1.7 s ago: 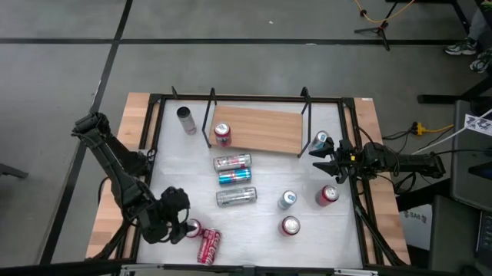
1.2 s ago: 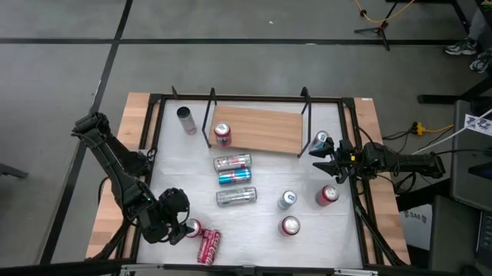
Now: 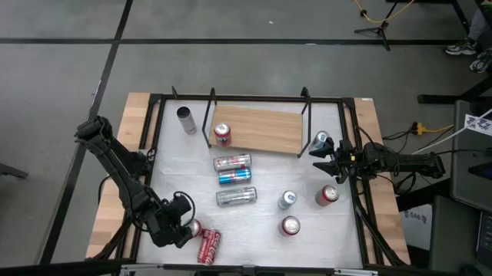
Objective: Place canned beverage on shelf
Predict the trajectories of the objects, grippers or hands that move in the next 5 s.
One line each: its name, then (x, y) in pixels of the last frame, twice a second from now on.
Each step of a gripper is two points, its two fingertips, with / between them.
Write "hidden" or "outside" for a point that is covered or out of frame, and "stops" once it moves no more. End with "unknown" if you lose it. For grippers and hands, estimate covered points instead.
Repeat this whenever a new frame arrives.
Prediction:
robot's left gripper: (181, 222)/(192, 237) (183, 225)/(195, 239) (183, 226)/(196, 239) (184, 226)/(198, 238) (184, 226)/(199, 236) (183, 224)/(199, 233) (182, 222)/(198, 231) (178, 218)/(195, 227) (178, 219)/(194, 228) (177, 222)/(193, 232) (178, 223)/(194, 234)

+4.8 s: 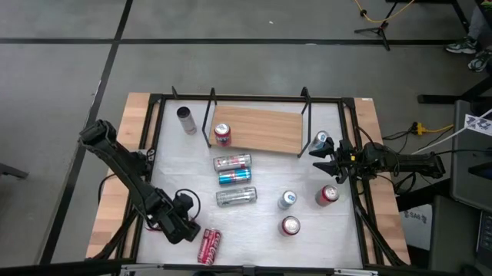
red soda can: hidden hidden hidden hidden hidden hidden hidden (205, 186) (214, 164) (231, 126) (240, 102)
robot's left gripper: (178, 223)/(194, 234) (178, 222)/(194, 233) (178, 220)/(193, 233) (182, 220)/(194, 229) (190, 211)/(201, 221) (195, 196)/(205, 207) (193, 188)/(202, 199) (197, 178)/(204, 190) (207, 159)/(212, 171) (221, 115)/(227, 128) (236, 96)/(241, 108)

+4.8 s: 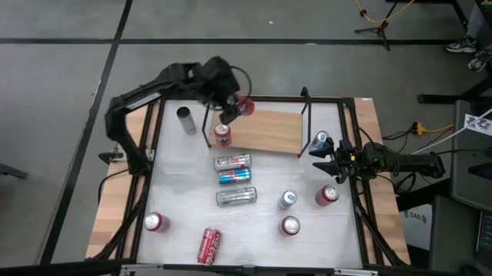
red soda can: (243, 105) (235, 97) (228, 96) (222, 103) (221, 110) (221, 112) (222, 113) stops
robot's left gripper: (234, 99)/(240, 112) (230, 90)/(236, 101) (219, 91)/(225, 102) (217, 97)/(223, 108) (216, 105)/(221, 116) (217, 106)/(221, 117) (219, 108)/(222, 119) (221, 108)/(224, 120) stops

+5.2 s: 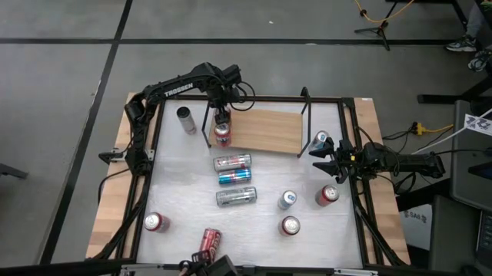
robot's left gripper: (221, 109)/(225, 123) (224, 103)/(228, 117) (234, 90)/(240, 105) (242, 126)/(243, 140) (231, 151)/(233, 159) (225, 150)/(227, 155) (224, 143)/(226, 146) (223, 140)/(224, 141) (224, 137)/(224, 138) (221, 146)/(221, 146) (219, 139)/(220, 139)

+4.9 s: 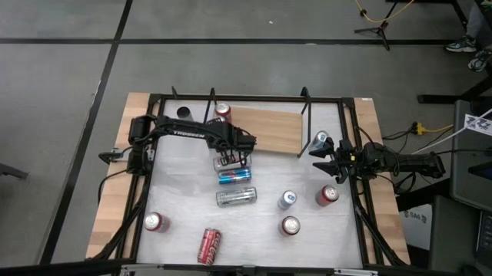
robot's left gripper: (220, 141)/(220, 141) (222, 135)/(222, 135) (225, 135)/(226, 136) (239, 120)/(240, 120) (234, 109)/(234, 109) (231, 105)/(232, 106) (228, 101)/(229, 101) (234, 101)/(234, 102) (223, 130)/(223, 131) (218, 133)/(218, 134) (217, 129)/(217, 129)

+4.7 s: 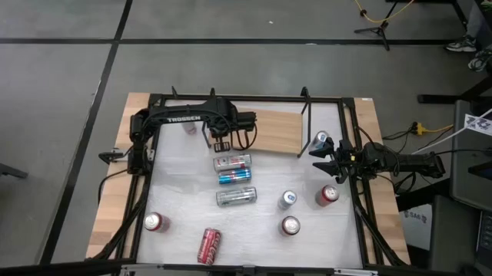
robot's left gripper: (217, 130)/(217, 130) (217, 129)/(217, 129) (216, 127)/(216, 127) (214, 124)/(214, 125) (215, 123)/(215, 124) (218, 122)/(218, 122) (193, 106)/(193, 107) (188, 127)/(189, 127) (188, 123)/(188, 123) (198, 117)/(198, 117) (204, 116)/(204, 117)

